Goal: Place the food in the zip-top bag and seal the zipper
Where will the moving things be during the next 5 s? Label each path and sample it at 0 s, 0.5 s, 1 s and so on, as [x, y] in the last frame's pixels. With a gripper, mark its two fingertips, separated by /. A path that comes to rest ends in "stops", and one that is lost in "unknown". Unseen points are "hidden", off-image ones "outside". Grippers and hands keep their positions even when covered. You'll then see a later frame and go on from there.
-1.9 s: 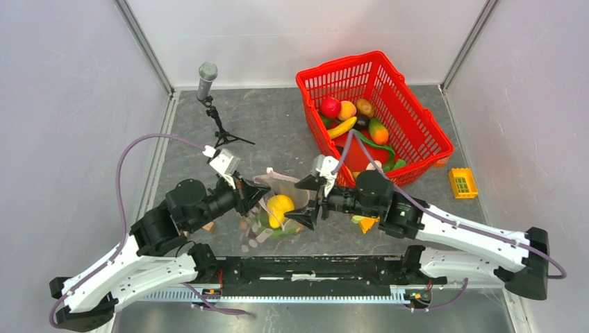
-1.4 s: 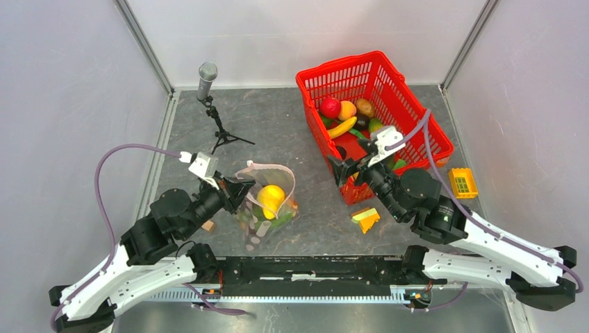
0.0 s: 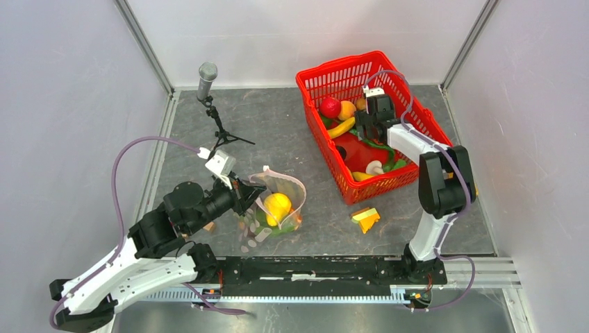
red plastic basket: [372, 125] [372, 125] [372, 125] [372, 126] [376, 131] [381, 136] stops
green-orange mango: hidden [378, 136] [372, 143] [362, 140] [360, 132] [357, 124] [331, 152] [299, 188] [286, 198] stops
dark purple round fruit: [362, 122] [362, 122] [362, 123] [364, 122] hidden hidden hidden [374, 138] stops
brown potato: [364, 108] [364, 108] [364, 108] [365, 108] [370, 114] [374, 119] stops
red apple: [330, 107] [330, 107] [330, 107] [332, 108] [337, 115] [342, 122] stops
orange round fruit: [346, 110] [346, 110] [345, 110] [348, 112] [354, 118] [359, 124] stops
yellow banana: [341, 128] [342, 128] [343, 132] [342, 136] [347, 144] [351, 153] stops
long green chili: [375, 145] [375, 147] [374, 152] hidden hidden [370, 157] stops
robot's left gripper: [265, 185]/[265, 185] [266, 186]/[266, 186] [266, 186]/[266, 186] [269, 186]/[269, 186] [274, 188]/[274, 188] [275, 188]/[275, 188] [278, 186]/[278, 186] [274, 187]/[274, 187] [271, 190]/[271, 190] [275, 193]/[275, 193] [266, 189]/[266, 189]
robot's right gripper: [366, 133]/[388, 129] [372, 134]/[387, 130] [367, 140]/[382, 137] [358, 147]/[372, 145] [362, 139]/[375, 137] [358, 135]/[369, 125] [320, 173]/[325, 159] [295, 207]/[299, 192] [281, 206]/[289, 192] [275, 211]/[285, 192] [282, 209]/[292, 185]

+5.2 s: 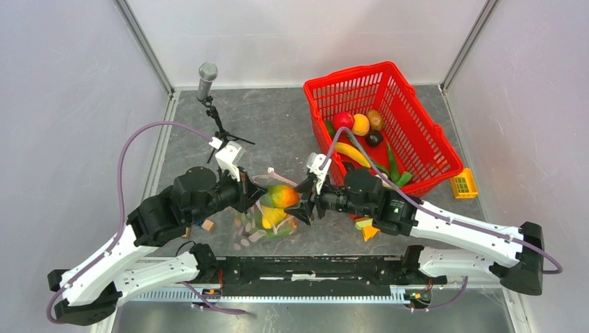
green-orange mango: [282, 196] [274, 200] [268, 203] [264, 203] [265, 203] [264, 205] [261, 206] [260, 207] [259, 209] stops
dark purple round fruit: [374, 138] [374, 138] [374, 138] [374, 138] [374, 138] [374, 138] [374, 140] [375, 141] [375, 142] [373, 137] [361, 143]
red apple: [342, 122] [342, 122] [342, 122] [342, 122] [342, 122] [342, 122] [344, 127] [344, 133] stops
robot's right gripper: [284, 209]/[293, 190] [279, 208]/[287, 194] [271, 206]/[279, 188] [304, 161]/[327, 141] [361, 121]/[390, 118] [361, 139]/[384, 139] [369, 129]/[389, 130] [367, 137]/[386, 137] [368, 140]/[384, 140] [370, 130]/[387, 129] [356, 140]/[369, 132]

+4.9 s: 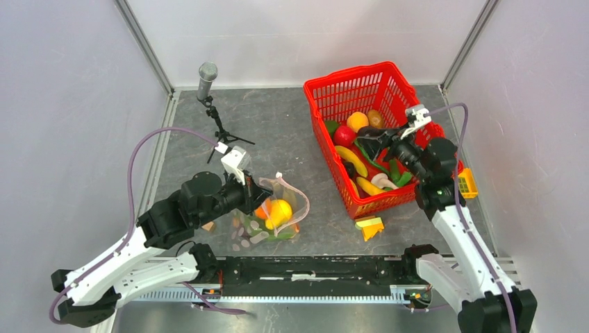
green-orange mango: [261, 212] [264, 212] [264, 212] [257, 218] stops
dark purple round fruit: [368, 136] [329, 174] [297, 199] [280, 202] [276, 193] [268, 194] [270, 197] [264, 188] [268, 189] stops
robot's right gripper: [360, 137]/[374, 130] [324, 183]/[328, 165] [291, 210]/[295, 192] [268, 215]/[275, 196] [267, 199]/[279, 182] [263, 209]/[275, 182] [269, 207]/[272, 199] [263, 209]/[269, 194] [291, 188]/[305, 166] [358, 126]/[385, 121] [365, 140]/[389, 135]

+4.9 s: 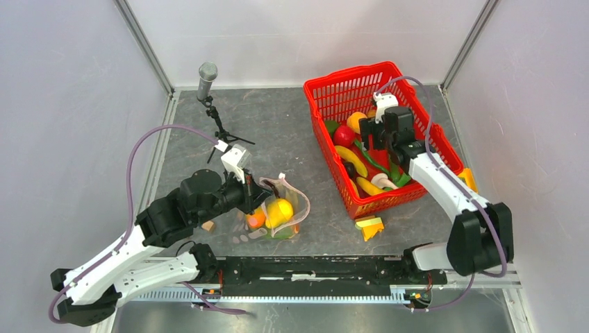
clear zip-top bag: [271, 211] [272, 211] [273, 211] [273, 211] [273, 211] [274, 211] [274, 214] [270, 216] [266, 217] [258, 220] [263, 220]
dark purple round fruit: [270, 190] [271, 190] [273, 190] [273, 190] [273, 190] [274, 190] [278, 193] [279, 195] [280, 196] hidden hidden
brown potato: [375, 120] [375, 120] [375, 120] hidden [376, 118] [366, 131] [348, 155] [315, 190] [290, 215] [285, 212] [281, 214]
yellow pear-shaped fruit: [279, 212] [280, 212] [282, 212] [282, 212] [281, 213] [282, 213] [283, 216] [281, 218] [279, 220] [274, 224] [271, 227]
orange carrot: [294, 229] [294, 229] [295, 230] [295, 230] [295, 230] [296, 230] [295, 234] [293, 236] [291, 238] [287, 235] [285, 238]
robot's left gripper: [272, 190]/[272, 190] [273, 190]/[273, 190] [274, 190]/[274, 190] [275, 190]/[275, 190] [273, 191]/[273, 191] [273, 191]/[273, 191] [276, 189]/[276, 189] [279, 189]/[279, 189] [279, 190]/[279, 190] [285, 197]/[285, 197] [284, 196]/[284, 196]
robot's right gripper: [364, 139]/[387, 133] [366, 119]/[387, 115] [371, 118]/[389, 114] [369, 122]/[383, 118] [375, 115]/[391, 113] [358, 143]/[371, 137] [346, 163]/[355, 151] [310, 200]/[314, 184] [290, 223]/[298, 208] [280, 215]/[290, 200] [271, 228]/[277, 209]

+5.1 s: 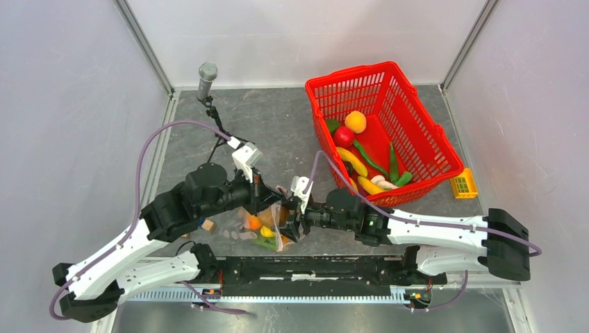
clear zip-top bag: [264, 220] [276, 213] [277, 213] [280, 207] [308, 188] [301, 164] [295, 159] [291, 159] [286, 164] [280, 178] [296, 194]
dark purple round fruit: hidden [274, 192] [275, 191] [275, 186] [298, 172] [289, 154] [285, 149] [283, 147] [283, 151] [286, 164] [302, 179]
brown potato: [281, 214] [284, 212] [282, 210] [273, 207] [296, 196] [289, 177] [283, 170] [279, 166] [274, 166] [267, 171] [284, 187]
yellow pear-shaped fruit: [271, 227] [277, 224] [280, 220] [284, 212] [312, 191] [302, 169] [297, 165] [295, 164] [291, 170] [283, 186] [296, 203]
orange carrot: [285, 238] [293, 236] [294, 235] [297, 226] hidden [317, 167] [314, 169] [312, 170] [306, 180] [295, 201] [306, 220]
robot's left gripper: [282, 195]/[282, 195] [267, 185]/[267, 185] [269, 184]/[269, 184] [265, 181]/[274, 186] [250, 184]/[269, 198] [256, 185]/[276, 197] [277, 188]/[295, 196] [284, 180]/[299, 183] [286, 179]/[286, 179] [275, 183]/[275, 183] [278, 213]/[278, 213]
robot's right gripper: [271, 229]/[278, 208] [286, 217]/[294, 188] [293, 201]/[299, 193] [295, 190]/[295, 190] [304, 152]/[304, 152] [301, 125]/[301, 125] [295, 121]/[295, 121] [294, 122]/[294, 122] [294, 125]/[294, 125] [301, 144]/[301, 144] [310, 166]/[325, 152]

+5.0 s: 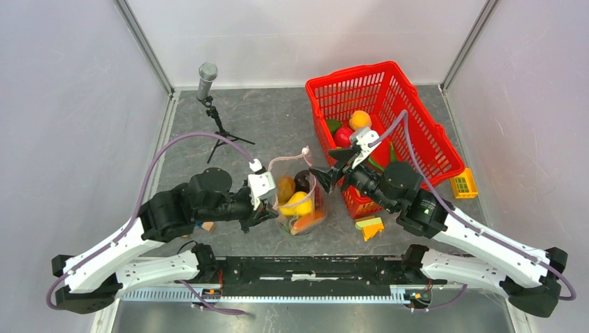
dark purple round fruit: [304, 180] [298, 182] [302, 184] [306, 186] [305, 187] [303, 188] [302, 188] [302, 187] [301, 185] [305, 187] [312, 190]
orange carrot: [307, 222] [307, 222] [307, 224] [306, 227] [306, 228] [304, 229] [300, 229] [295, 227] [289, 224] [287, 221] [286, 218]
robot's left gripper: [278, 214]/[278, 214] [275, 218]/[275, 218] [276, 219]/[276, 219] [282, 218]/[282, 218] [281, 218]/[281, 218] [279, 218]/[279, 218] [277, 219]/[277, 219] [274, 219]/[274, 219] [273, 214]/[273, 214] [245, 192]/[245, 192] [235, 170]/[255, 193]
robot's right gripper: [310, 166]/[326, 151] [326, 134]/[341, 115] [321, 157]/[315, 126] [313, 177]/[301, 152] [315, 187]/[301, 162] [306, 183]/[299, 171] [306, 177]/[303, 169] [305, 174]/[304, 169] [306, 170]/[306, 170] [313, 161]/[313, 161] [310, 169]/[310, 169]

